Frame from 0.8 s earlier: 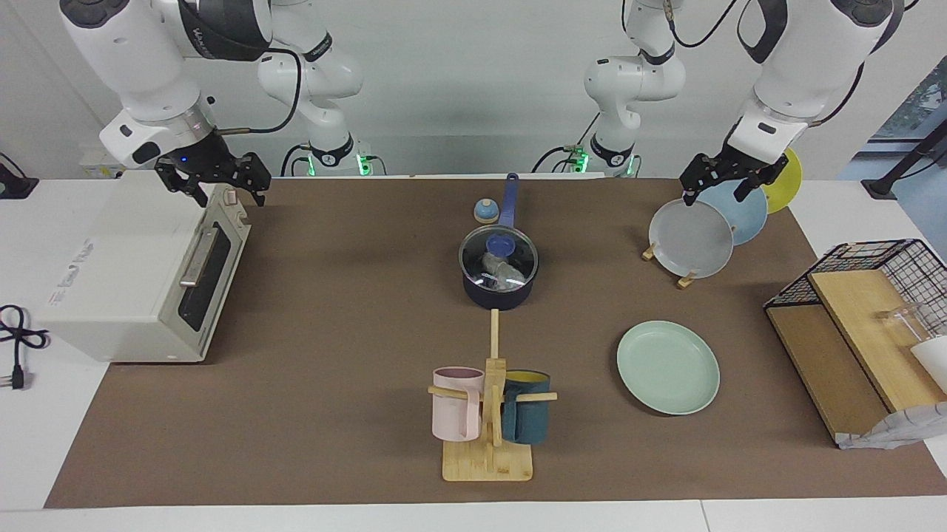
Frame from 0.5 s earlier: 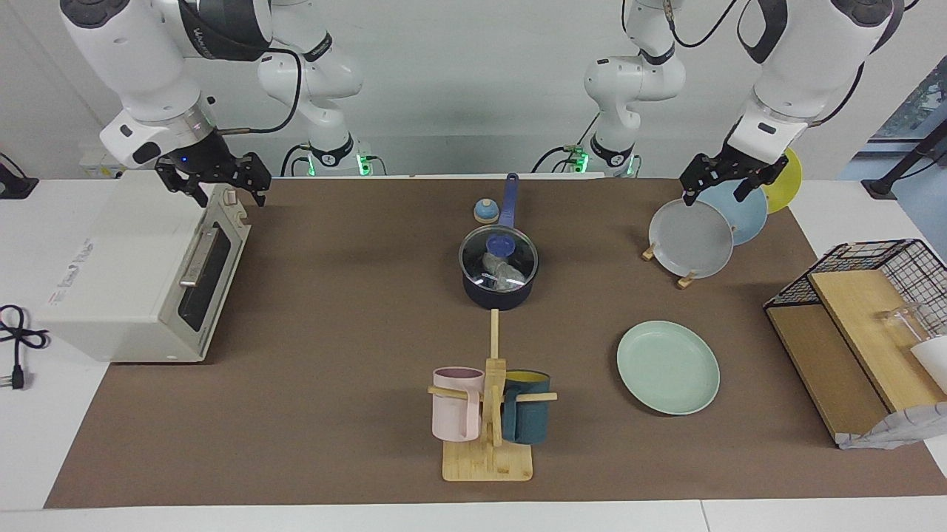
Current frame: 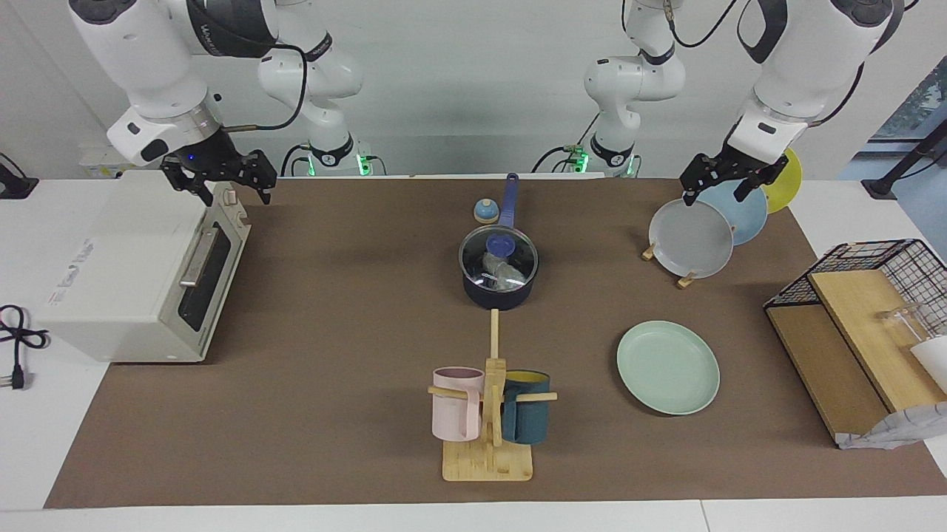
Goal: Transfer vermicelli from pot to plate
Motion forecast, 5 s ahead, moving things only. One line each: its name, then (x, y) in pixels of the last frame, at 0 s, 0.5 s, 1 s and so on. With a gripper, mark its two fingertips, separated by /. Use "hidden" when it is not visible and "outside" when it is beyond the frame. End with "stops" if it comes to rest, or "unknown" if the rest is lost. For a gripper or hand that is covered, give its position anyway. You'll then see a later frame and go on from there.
glass lid with blue knob: (499, 259) (499, 259) (499, 259) (499, 259) (499, 259) (499, 259) (499, 259) (497, 259) (494, 260) (459, 277) (384, 309)
robot's left gripper: (691, 202)/(738, 197) (691, 202)/(738, 197) (691, 202)/(738, 197) (691, 202)/(738, 197) (691, 202)/(738, 197) (691, 202)/(738, 197) (691, 202)/(738, 197) (692, 202)/(738, 197) (692, 202)/(739, 197) (693, 202)/(740, 197) (588, 221)/(632, 214)
robot's right gripper: (212, 202)/(265, 200) (285, 202)/(337, 197) (411, 222)/(459, 218) (475, 239)/(518, 237) (478, 252)/(519, 249) (474, 250)/(515, 247) (476, 251)/(516, 247) (477, 251)/(515, 247) (483, 251)/(512, 248) (453, 264)/(484, 259) (362, 306)/(394, 297)

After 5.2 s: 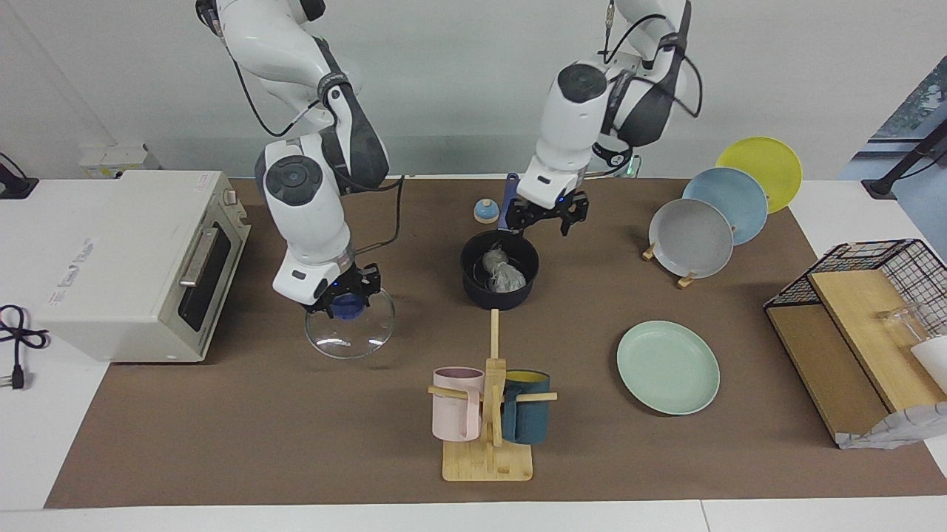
glass lid with blue knob: (349, 321) (322, 333) stops
white vermicelli bundle: (503, 272) (503, 272) (503, 272) (506, 272) (537, 264) (640, 282) (682, 341) (673, 363) stops
robot's left gripper: (521, 241)/(562, 235) (492, 277)/(530, 272) (484, 280)/(521, 275) (496, 279)/(505, 278) (521, 251)/(529, 250) (663, 280)/(671, 278) (682, 346)/(690, 344) (678, 363)/(686, 362) (680, 342)/(718, 338) (710, 218)/(757, 214) (696, 207)/(742, 202)
robot's right gripper: (332, 315)/(364, 305) (302, 327)/(333, 317) (300, 326)/(334, 314) (272, 304)/(319, 291) (245, 240)/(298, 231) (246, 224)/(298, 216) (233, 216)/(285, 210) (231, 215)/(283, 209) (217, 205)/(270, 201) stops

